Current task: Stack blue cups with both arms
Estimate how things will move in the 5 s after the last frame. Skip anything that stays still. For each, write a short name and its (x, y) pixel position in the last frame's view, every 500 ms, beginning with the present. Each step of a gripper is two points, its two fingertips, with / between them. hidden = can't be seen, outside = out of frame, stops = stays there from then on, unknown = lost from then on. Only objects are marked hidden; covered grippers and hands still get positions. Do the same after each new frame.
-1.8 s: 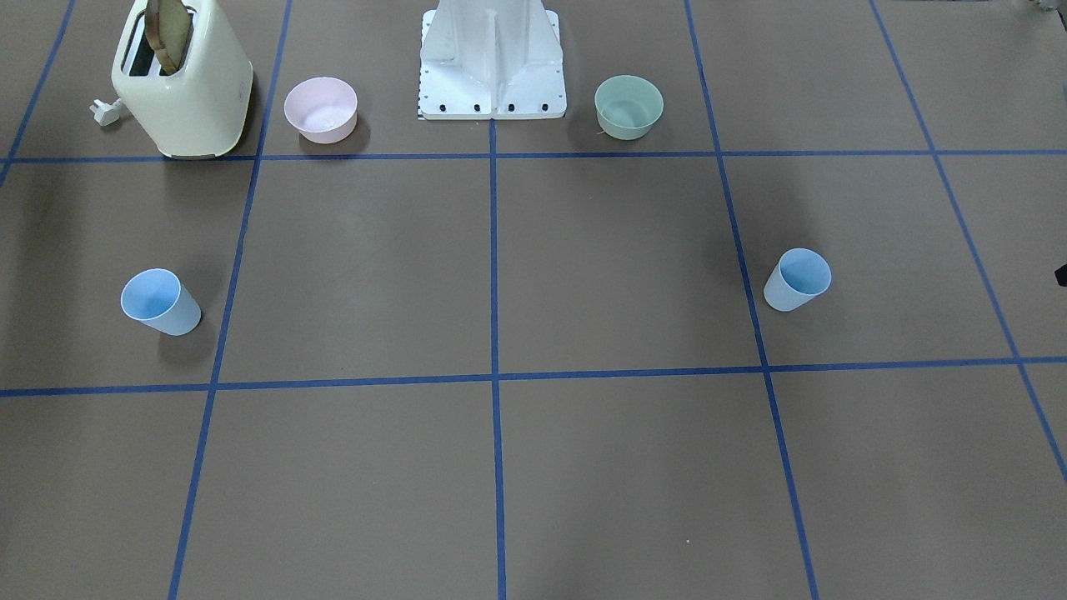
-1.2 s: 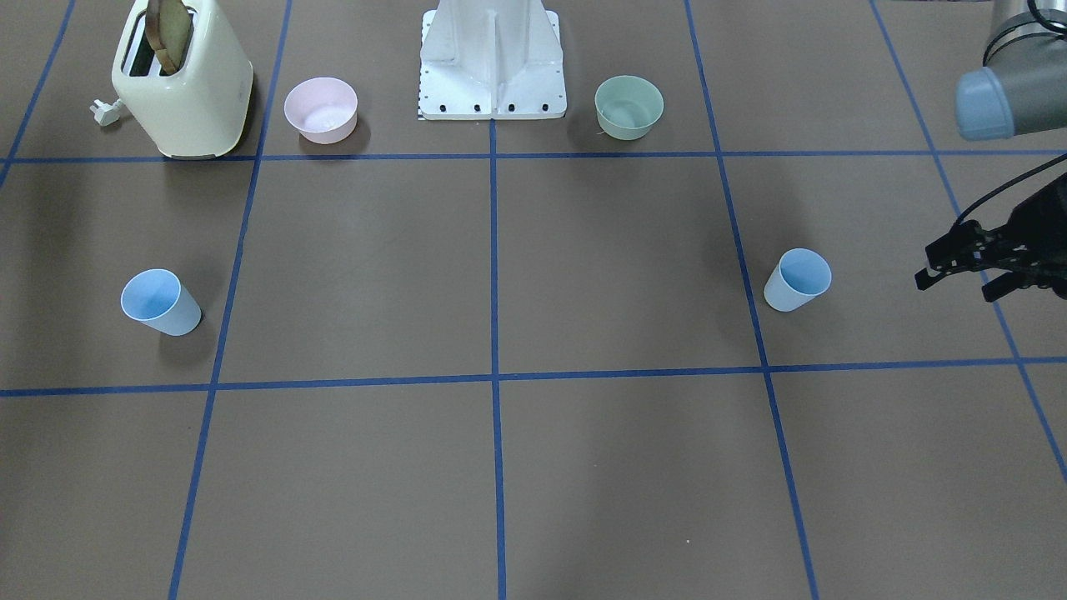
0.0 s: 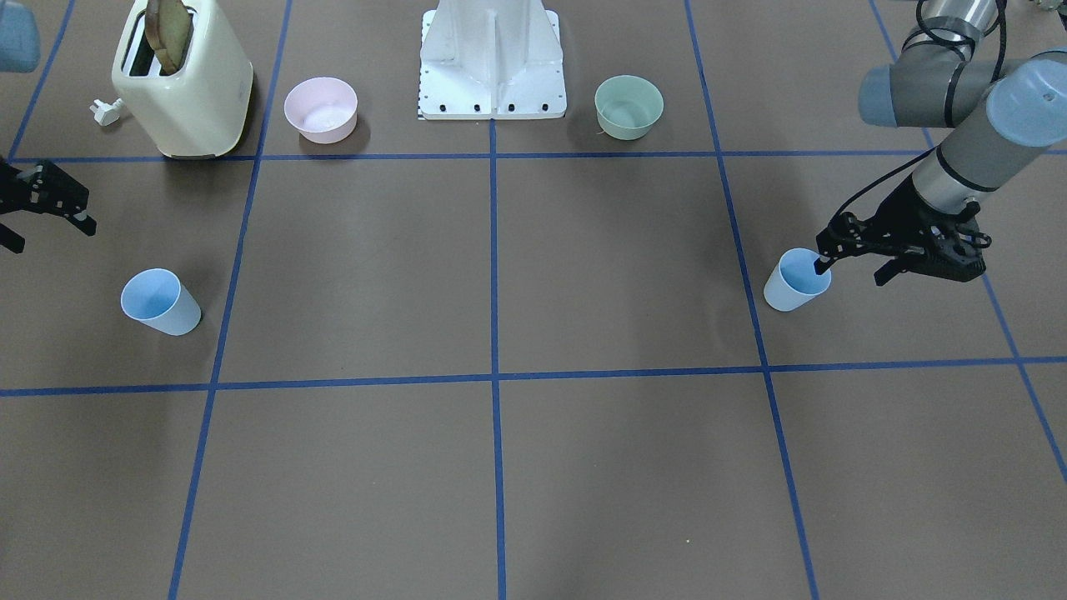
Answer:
light blue cup: (797, 280) (797, 280) (797, 280) (793, 277) (789, 274) (784, 268) (777, 263) (760, 260) (755, 260) (749, 260) (737, 259)
robot's left gripper: (872, 282)/(817, 272) (857, 276)/(808, 266) (847, 277)/(802, 268) (835, 277)/(799, 269) (812, 277)/(806, 276) (803, 272)/(801, 271) (797, 268)/(796, 268) (782, 264)/(780, 264) (777, 264)/(775, 263) (771, 265)/(769, 264) (768, 263)/(766, 263)
robot's right gripper: (93, 232)/(26, 248) (112, 234)/(46, 250) (132, 256)/(67, 275) (145, 270)/(85, 288) (147, 273)/(89, 291) (145, 285)/(87, 303) (137, 294)/(84, 311) (141, 304)/(96, 318) (144, 312)/(99, 326) (147, 310)/(103, 323) (145, 309)/(111, 319)

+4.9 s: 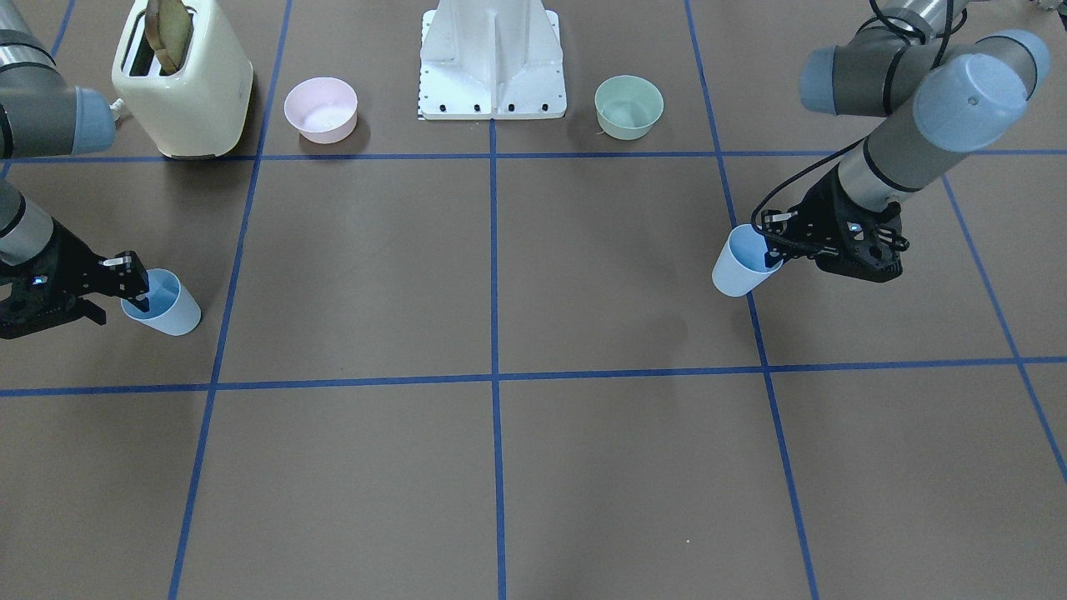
light blue cup: (162, 302) (167, 306) (173, 310) (198, 309) (237, 304) (276, 299) (313, 291) (355, 287) (393, 285) (425, 287) (449, 283)
light blue cup: (745, 260) (716, 258) (687, 256) (635, 262) (565, 274) (505, 285) (501, 284) (494, 284) stops
robot's left gripper: (769, 264)/(767, 264) (759, 262)/(756, 261) (732, 256)/(730, 256) (645, 250)/(643, 250) (554, 254)/(552, 254) (528, 283)/(526, 283) (524, 282)/(522, 282) (517, 283)/(514, 283) (529, 284)/(499, 283) (567, 290)/(507, 286) (636, 305)/(576, 297)
robot's right gripper: (147, 308)/(105, 321) (134, 314)/(131, 315) (139, 315)/(137, 316) (163, 317)/(160, 317) (201, 312)/(198, 313) (246, 307)/(243, 307) (286, 298)/(283, 298) (327, 296)/(324, 296) (359, 290)/(356, 291) (396, 293)/(393, 294) (439, 299)/(437, 300)

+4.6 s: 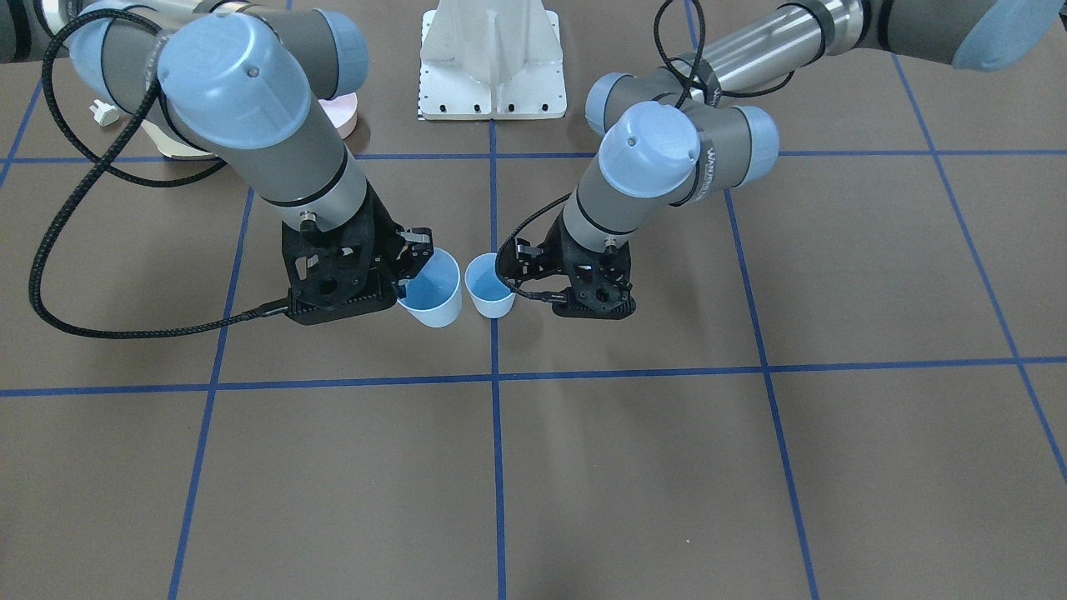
light blue cup: (430, 287) (453, 282) (476, 278) (491, 273) (490, 266) (489, 259) (489, 258) (490, 268) stops
robot's left gripper: (575, 291)/(515, 286) (649, 308)/(589, 300) (692, 321)/(632, 312) stops
robot's right gripper: (401, 295)/(398, 296) (447, 297)/(444, 297) (466, 284)/(464, 285) (459, 271)/(456, 272) (460, 254)/(457, 255) (466, 254)/(464, 254) (460, 268)/(458, 269) (465, 274)/(463, 274) stops

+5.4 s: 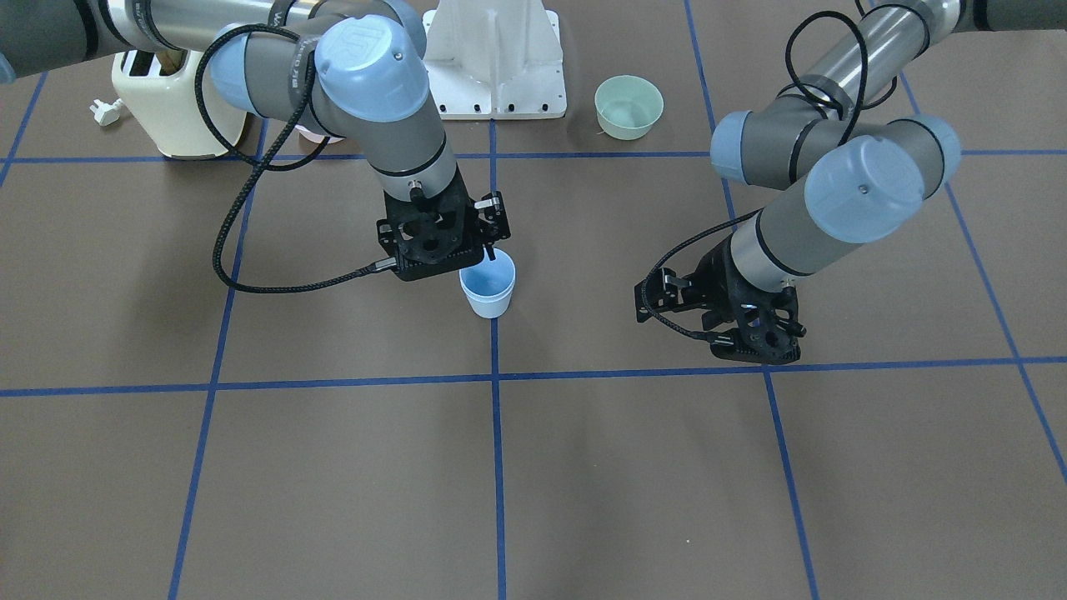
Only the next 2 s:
robot's left gripper: (700, 324)/(640, 316) (771, 341)/(709, 329) (947, 363)/(874, 341) outside/(1004, 309) outside
robot's right gripper: (489, 260)/(434, 274) (386, 312)/(311, 324) (116, 365)/(26, 374) outside outside

